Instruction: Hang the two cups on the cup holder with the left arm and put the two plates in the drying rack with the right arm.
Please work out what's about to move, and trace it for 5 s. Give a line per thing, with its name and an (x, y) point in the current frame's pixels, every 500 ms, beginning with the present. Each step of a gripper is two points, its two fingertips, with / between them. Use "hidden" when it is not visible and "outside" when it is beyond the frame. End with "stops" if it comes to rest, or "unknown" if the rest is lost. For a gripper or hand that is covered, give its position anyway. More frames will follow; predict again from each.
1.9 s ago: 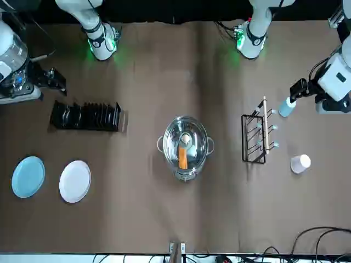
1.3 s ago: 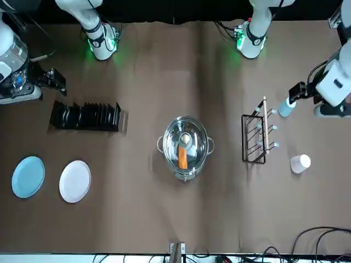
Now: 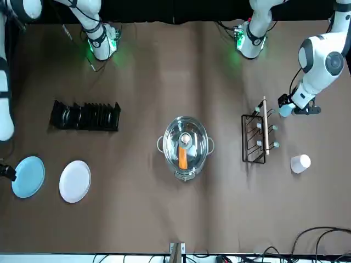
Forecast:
light blue plate: (28, 177) (28, 177) (28, 177) (28, 177) (30, 174) (34, 167) (29, 146) (34, 120) (40, 117) (50, 115) (55, 113)
light blue cup: (287, 107) (287, 107) (287, 107) (287, 107) (288, 108) (293, 113) (300, 121) (289, 128) (284, 130) (281, 128) (280, 126)
left gripper: (14, 181)/(16, 175) (13, 178)/(15, 173) (16, 175)/(19, 168) (19, 172)/(21, 167) (18, 171)/(19, 167) (17, 166)/(18, 163) (10, 148)/(10, 145) (16, 122)/(16, 119) (31, 117)/(30, 113) (47, 115)/(45, 111) (54, 114)/(53, 110)
right gripper: (282, 108)/(279, 102) (283, 107)/(280, 101) (287, 106)/(283, 102) (286, 107)/(282, 104) (287, 108)/(283, 105) (292, 111)/(288, 109) (296, 119)/(294, 115) (286, 128)/(284, 124) (281, 132)/(279, 128) (280, 133)/(277, 128) (278, 131)/(276, 127)

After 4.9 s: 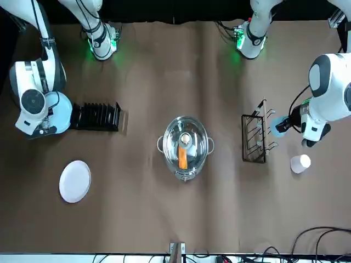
light blue plate: (54, 113) (60, 112) stops
white plate: (75, 181) (75, 181) (75, 181) (75, 181) (75, 181) (75, 181) (73, 180) (69, 179) (66, 177) (50, 149) (51, 130)
light blue cup: (280, 127) (279, 125) (276, 127) (273, 129) stops
white cup: (300, 164) (300, 164) (300, 164) (300, 164) (300, 164) (300, 164) (300, 166) (301, 169) (302, 173) (300, 170) (293, 167)
left gripper: (53, 114)/(52, 110) (60, 114)/(59, 110) (63, 125)/(62, 121) (65, 137)/(64, 132) (66, 153)/(66, 147) (67, 171)/(68, 166) (63, 178)/(65, 173) (57, 175)/(58, 171) (50, 172)/(51, 169) (36, 145)/(36, 142) (42, 128)/(42, 124)
right gripper: (279, 131)/(276, 127) (277, 130)/(274, 126) (283, 133)/(280, 128) (289, 137)/(286, 132) (294, 146)/(291, 141) (296, 161)/(294, 155) (297, 169)/(295, 162) (296, 170)/(293, 164) (295, 171)/(292, 166) (292, 168)/(290, 164) (283, 166)/(282, 161)

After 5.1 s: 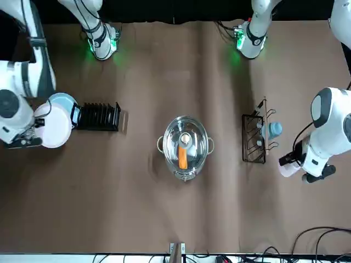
white plate: (52, 125) (58, 118) (63, 112) (68, 111) (73, 111) stops
white cup: (290, 167) (284, 157) (282, 149) (280, 147) (279, 146) (276, 147) (272, 148) stops
left gripper: (44, 124)/(44, 121) (52, 119)/(51, 115) (53, 114)/(52, 110) (58, 114)/(57, 110) (63, 116)/(63, 112) (66, 118)/(66, 113) (68, 121)/(66, 113) (69, 123)/(69, 115) (64, 115)/(63, 106) (60, 98)/(58, 90) (58, 90)/(56, 83)
right gripper: (281, 165)/(279, 160) (275, 156)/(273, 151) (273, 150)/(271, 145) (271, 148)/(269, 142) (270, 148)/(268, 142) (269, 148)/(267, 142) (269, 150)/(268, 143) (277, 153)/(276, 146) (286, 148)/(285, 140) (289, 142)/(287, 133) (291, 131)/(289, 122)

